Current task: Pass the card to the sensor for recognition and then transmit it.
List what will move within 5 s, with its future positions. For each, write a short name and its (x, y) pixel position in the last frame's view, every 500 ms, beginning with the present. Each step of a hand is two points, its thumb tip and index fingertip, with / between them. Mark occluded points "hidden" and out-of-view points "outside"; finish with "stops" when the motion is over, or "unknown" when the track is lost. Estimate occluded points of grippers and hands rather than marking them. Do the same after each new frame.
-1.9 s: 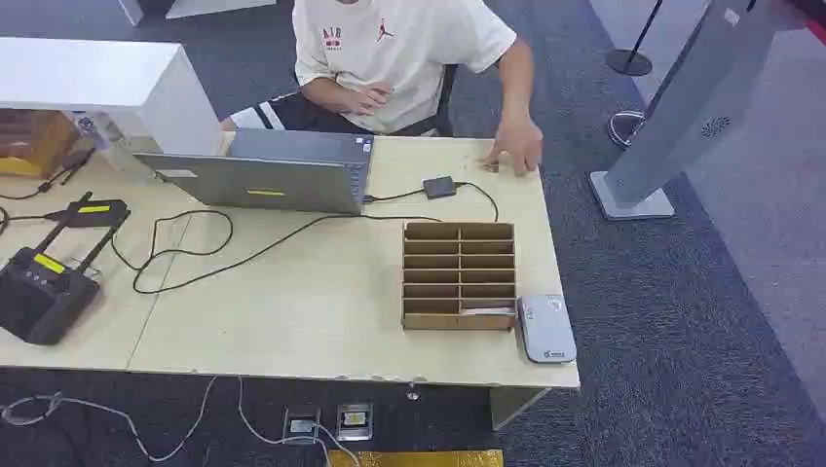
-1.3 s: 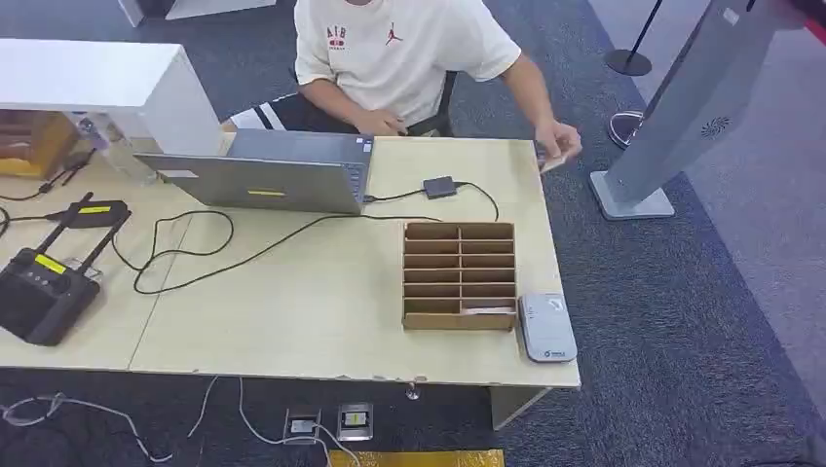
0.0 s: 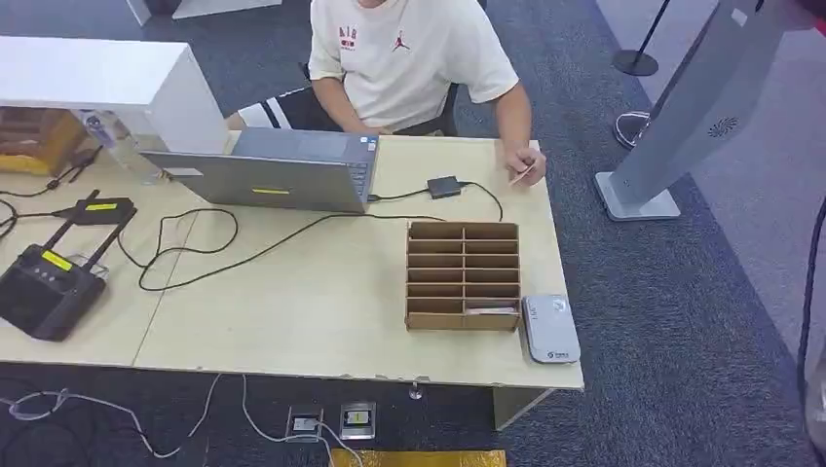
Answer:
small printed card: (523, 174) (521, 175) (520, 172) (520, 166) (522, 156) (522, 155) (522, 159) (521, 163) (520, 166) stops
robot hand: outside (767, 133)/(821, 36) (727, 161)/(776, 34) (701, 179)/(741, 46) (680, 198)/(707, 74) (655, 211)/(673, 95) (628, 220)/(641, 110) (601, 228)/(609, 125) (595, 230)/(604, 128) stops
human hand on the right: (523, 170)/(529, 178) (521, 170)/(528, 178) (520, 167)/(524, 175) (521, 161)/(507, 176) (519, 158)/(515, 170) (517, 162)/(526, 167) (515, 169)/(525, 171) (514, 177)/(524, 175) stops

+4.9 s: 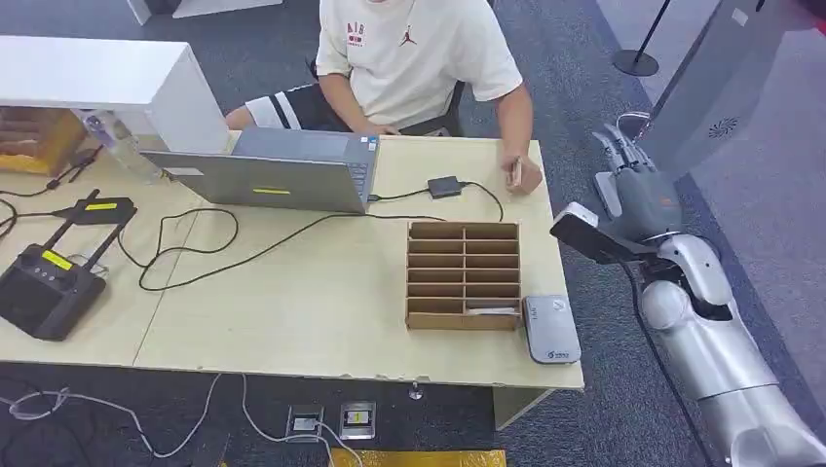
small printed card: (518, 172) (518, 165) (520, 165) (497, 143) (356, 75) hidden hidden hidden hidden hidden hidden
robot hand: (583, 233)/(594, 133) (617, 224)/(619, 117) (675, 210)/(703, 108) outside outside outside outside outside outside outside outside
human hand on the right: (510, 179)/(521, 181) (511, 174)/(521, 169) (511, 172)/(523, 169) (484, 149)/(494, 151) (354, 84)/(350, 95) outside outside outside outside outside outside
human hand on the left: (394, 129)/(399, 135) (394, 129)/(399, 135) (394, 129)/(399, 135) (393, 128)/(398, 135) (376, 129)/(373, 137) (313, 126)/(293, 142) (289, 131)/(265, 150) (290, 135)/(268, 154) stops

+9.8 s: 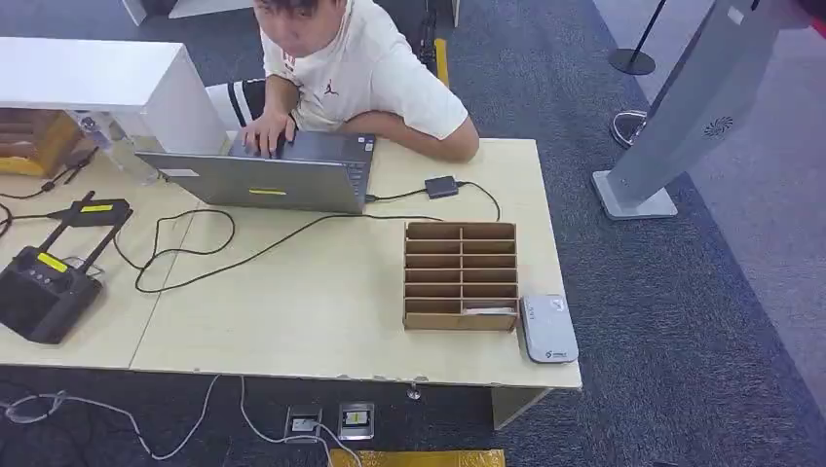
small printed card: hidden hidden hidden hidden hidden (352, 97) (521, 131) (697, 154) (690, 143) (658, 149) (653, 141)
human hand on the right: outside outside outside outside outside (363, 103)/(361, 92) (521, 129)/(529, 117) (687, 143)/(703, 131) (683, 129)/(696, 124) (657, 133)/(670, 137) (647, 130)/(659, 130)
human hand on the left: (289, 138)/(272, 154) (290, 138)/(271, 153) (291, 138)/(270, 153) (292, 138)/(270, 152) (293, 136)/(269, 152) (331, 126)/(316, 138) (368, 123)/(361, 132) (378, 124)/(374, 134) stops

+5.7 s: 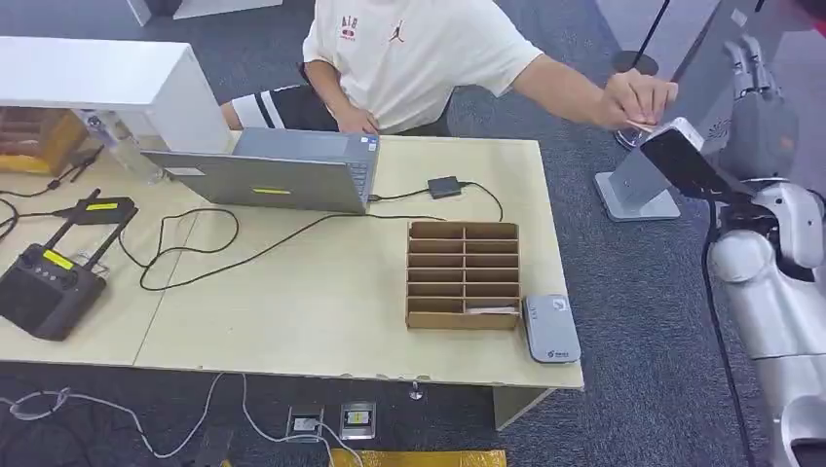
small printed card: (647, 129) (674, 121) (675, 143) (630, 213) (594, 271) (576, 305) (571, 314) (575, 297) (585, 226) (570, 160) (469, 160)
robot hand: (688, 159)/(725, 43) (679, 132)/(672, 112) (671, 154)/(658, 138) (628, 223)/(615, 210) (594, 281)/(582, 270) (576, 313)/(564, 303) (570, 323)/(558, 312) (573, 307)/(561, 297) (584, 238)/(572, 224) (588, 179)/(579, 154) (561, 207)/(562, 144)
human hand on the right: (634, 125)/(645, 121) (640, 129)/(648, 123) (514, 186)/(521, 197) (511, 207)/(521, 221) (508, 218)/(521, 235) (506, 217)/(520, 234) (505, 217)/(519, 236) (505, 216)/(518, 235) (540, 191)/(554, 192) (557, 164)/(567, 151) (473, 155)/(462, 160)
human hand on the left: (377, 123)/(376, 134) (377, 123)/(376, 134) (369, 98)/(372, 117) (355, 41)/(355, 44) (354, 10)/(356, 4) (367, 18)/(373, 13) (325, 105)/(318, 108) (318, 127)/(306, 133) stops

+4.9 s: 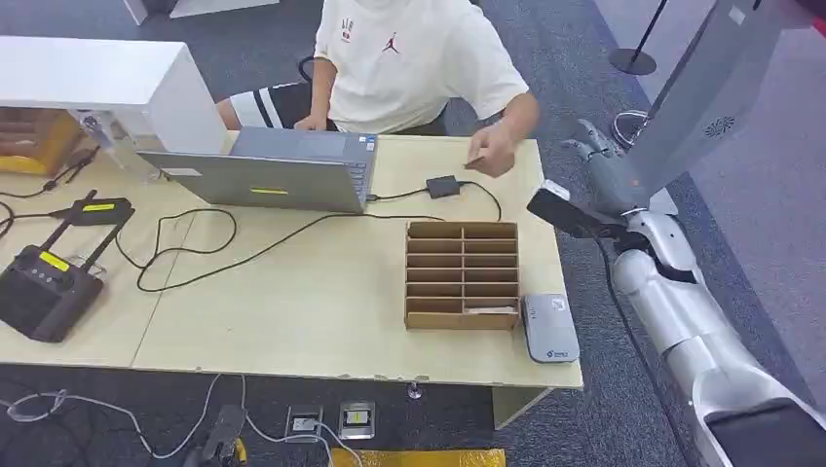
small printed card: (478, 160) (435, 159) (401, 159) stops
robot hand: (564, 204)/(561, 144) (550, 219)/(566, 142) (536, 242)/(567, 151) (524, 297)/(551, 200) (527, 329)/(539, 245) (523, 329)/(538, 251) (520, 329)/(537, 257) (508, 326)/(519, 258) (499, 322)/(507, 259) (495, 321)/(501, 267) (494, 324)/(496, 277)
human hand on the right: (483, 155)/(470, 159) (436, 156)/(432, 164) (401, 152)/(405, 162) (409, 129)/(416, 135) (403, 133)/(410, 141) stops

